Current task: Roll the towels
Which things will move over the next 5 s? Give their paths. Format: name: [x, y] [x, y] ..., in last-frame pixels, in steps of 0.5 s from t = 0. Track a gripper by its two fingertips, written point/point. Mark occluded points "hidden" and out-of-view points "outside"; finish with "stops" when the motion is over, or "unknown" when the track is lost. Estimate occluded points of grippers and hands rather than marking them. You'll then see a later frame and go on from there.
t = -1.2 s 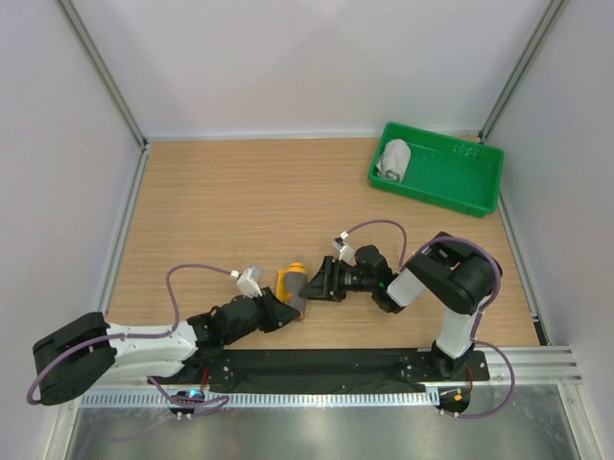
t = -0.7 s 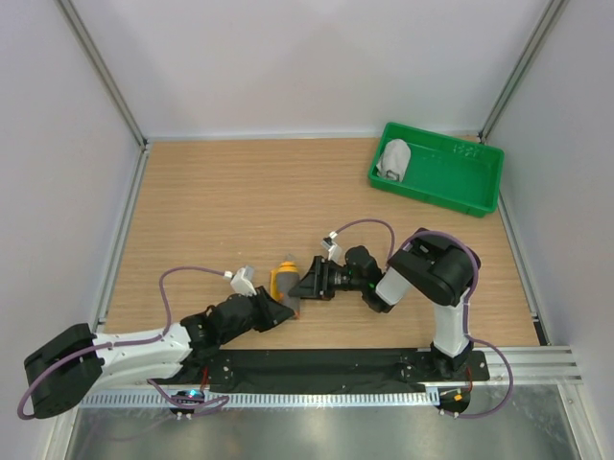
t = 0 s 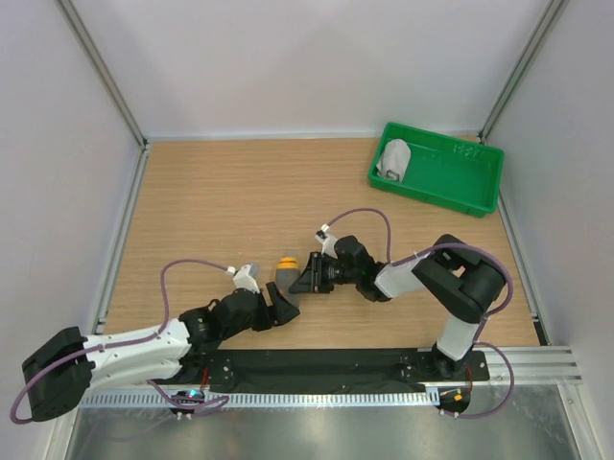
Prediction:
rolled grey and orange towel: [287, 282] [299, 272] [324, 240] [355, 189] [408, 154] [416, 158] [418, 167] stops
robot's left gripper: [278, 314]/[298, 309] [259, 309]/[285, 306] [244, 289]/[274, 288] [230, 277]/[262, 276] [225, 278]/[257, 277] stops
robot's right gripper: [291, 289]/[294, 289] [304, 277]/[308, 277] [328, 247]/[332, 247] [359, 186]/[362, 187] [413, 152]/[415, 155] [418, 158]/[420, 160] [419, 178]/[421, 181] [423, 174]/[432, 183] [430, 176]/[440, 186] [431, 159]/[442, 169] [392, 158]/[408, 163]

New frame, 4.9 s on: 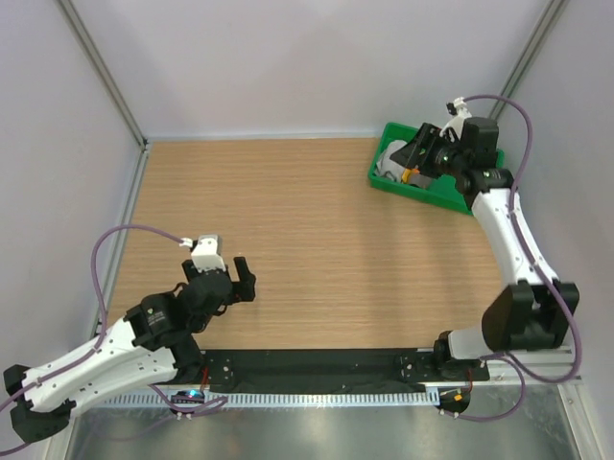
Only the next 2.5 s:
robot's left gripper: [221, 277]/[254, 275] [219, 265]/[255, 263] [216, 229]/[252, 223] [181, 230]/[213, 218] [180, 213]/[211, 202] [172, 222]/[203, 211]
robot's right gripper: [393, 156]/[409, 162] [392, 189]/[411, 192] [389, 207]/[408, 209] [387, 212]/[406, 215] stops

